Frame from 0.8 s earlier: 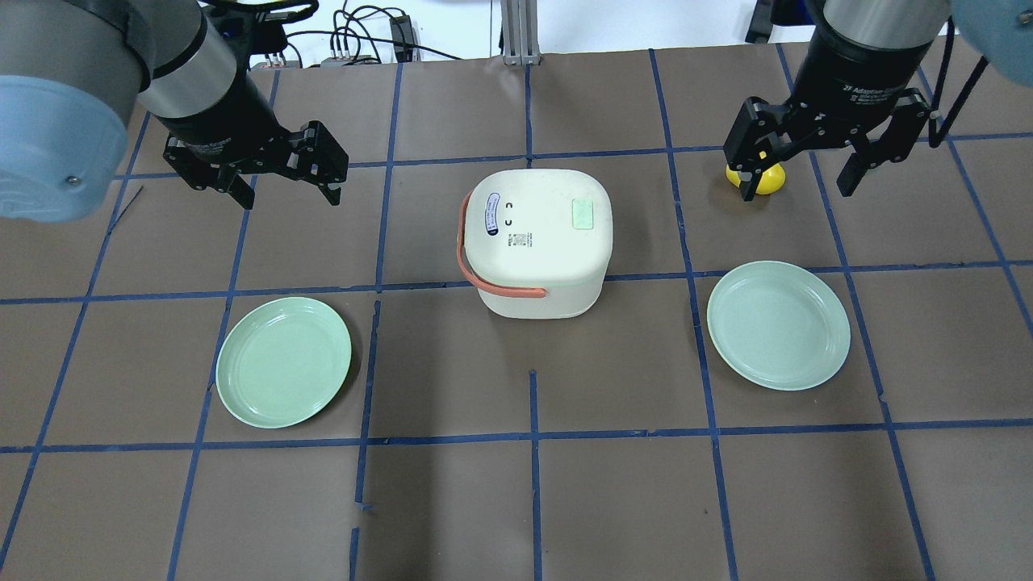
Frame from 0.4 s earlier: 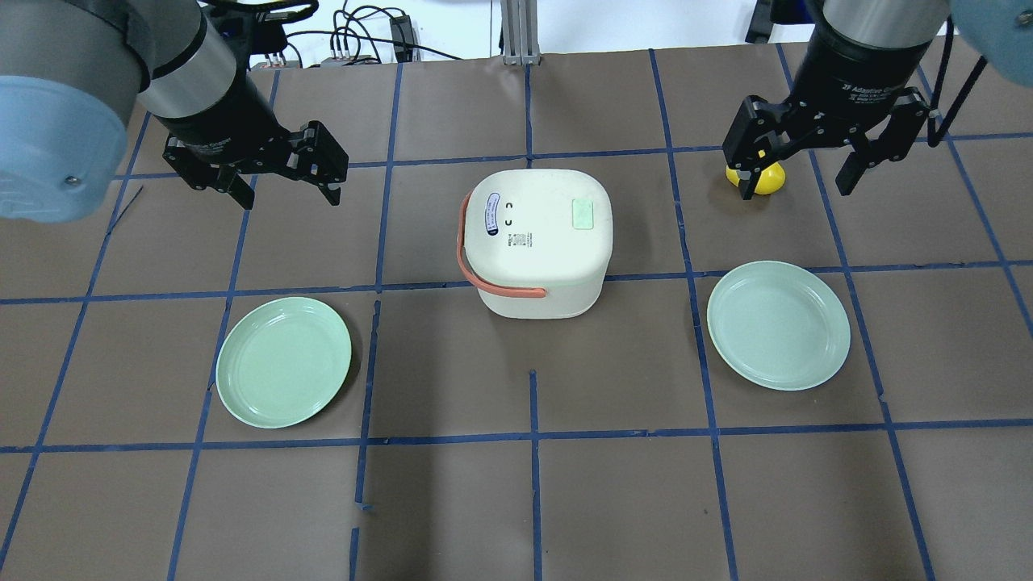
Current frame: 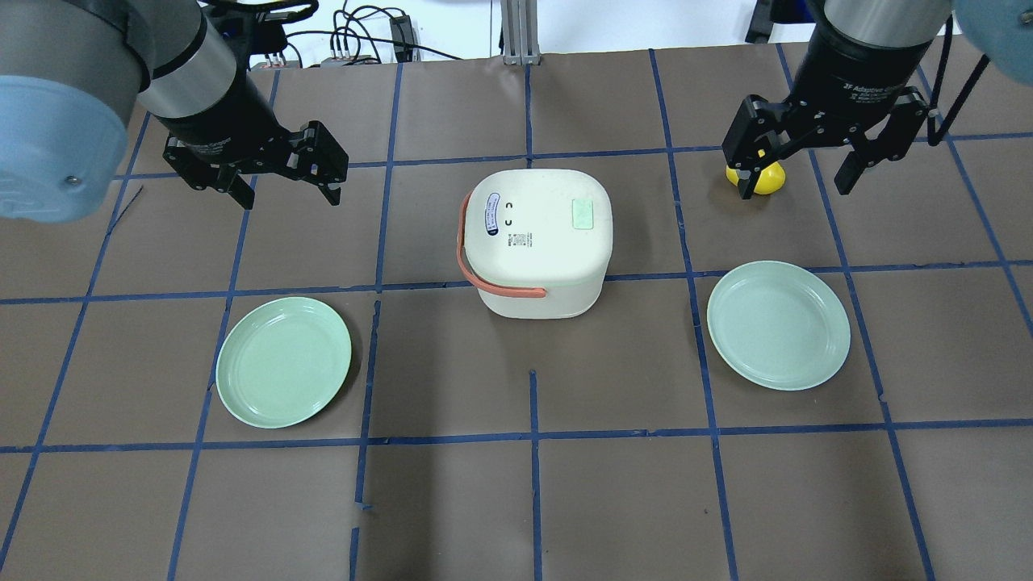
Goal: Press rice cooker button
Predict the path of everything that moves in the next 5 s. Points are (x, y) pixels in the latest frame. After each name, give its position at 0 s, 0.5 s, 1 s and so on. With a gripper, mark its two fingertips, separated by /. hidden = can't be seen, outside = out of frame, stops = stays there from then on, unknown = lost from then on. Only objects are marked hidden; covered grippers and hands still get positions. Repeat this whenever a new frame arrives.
robot's right gripper: (745, 192)/(835, 189) (720, 184)/(797, 182) (645, 173)/(718, 172) (588, 166)/(633, 166) (602, 184)/(604, 184) (599, 200)/(599, 200) (592, 205)/(592, 205) (589, 208)/(590, 208) stops

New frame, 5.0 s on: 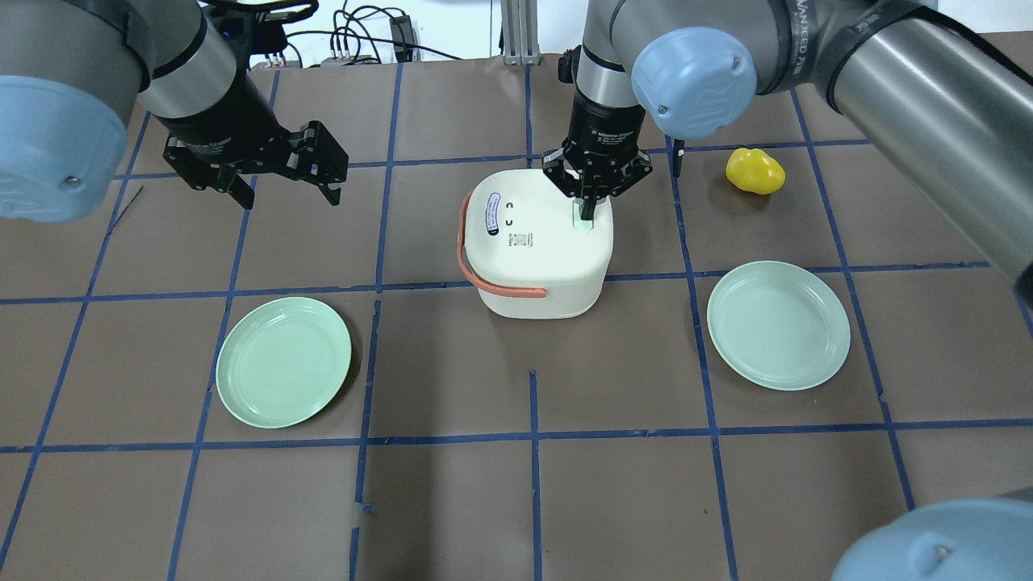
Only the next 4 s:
white rice cooker lid: (539, 223) (534, 215) (530, 207) (525, 199) (483, 186) (465, 181) stops
robot's right gripper: (586, 214)/(587, 214) (586, 214)/(587, 214) (587, 202)/(588, 202) (574, 162)/(612, 162) (580, 120)/(661, 121) (631, 128)/(712, 121) (696, 159)/(778, 151) (728, 172)/(811, 166) (727, 173)/(810, 167)

